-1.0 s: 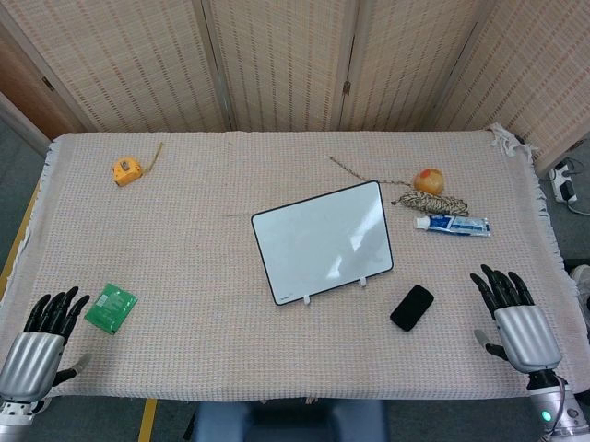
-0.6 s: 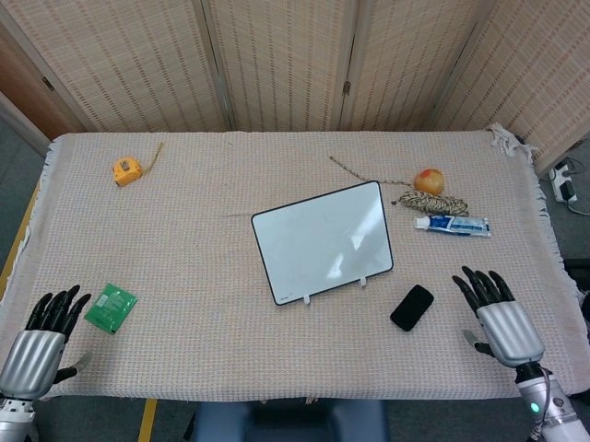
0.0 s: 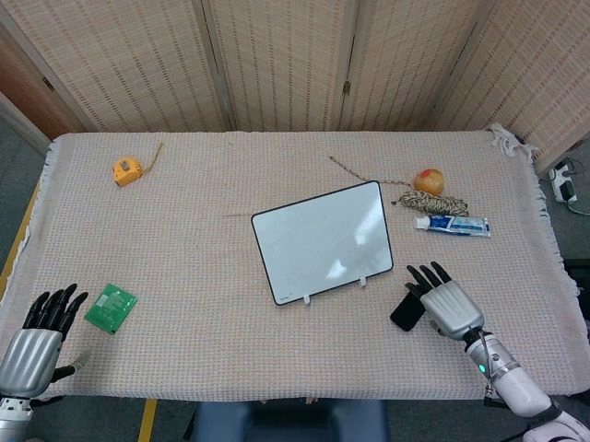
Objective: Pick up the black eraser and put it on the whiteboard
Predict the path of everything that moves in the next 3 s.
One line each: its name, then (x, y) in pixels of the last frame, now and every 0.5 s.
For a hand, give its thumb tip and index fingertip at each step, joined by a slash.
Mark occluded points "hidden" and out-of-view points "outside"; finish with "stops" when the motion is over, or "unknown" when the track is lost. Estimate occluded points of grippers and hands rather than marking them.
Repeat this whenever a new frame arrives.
black eraser: (411, 308) (411, 308) (413, 309) (406, 295) (373, 261) (359, 242) (358, 239)
right robot hand: (430, 320)/(407, 285) (421, 320)/(400, 290) (419, 319)/(402, 292) (413, 306)/(397, 277) (381, 272)/(367, 246) (368, 256)/(351, 220) (373, 265)/(354, 223)

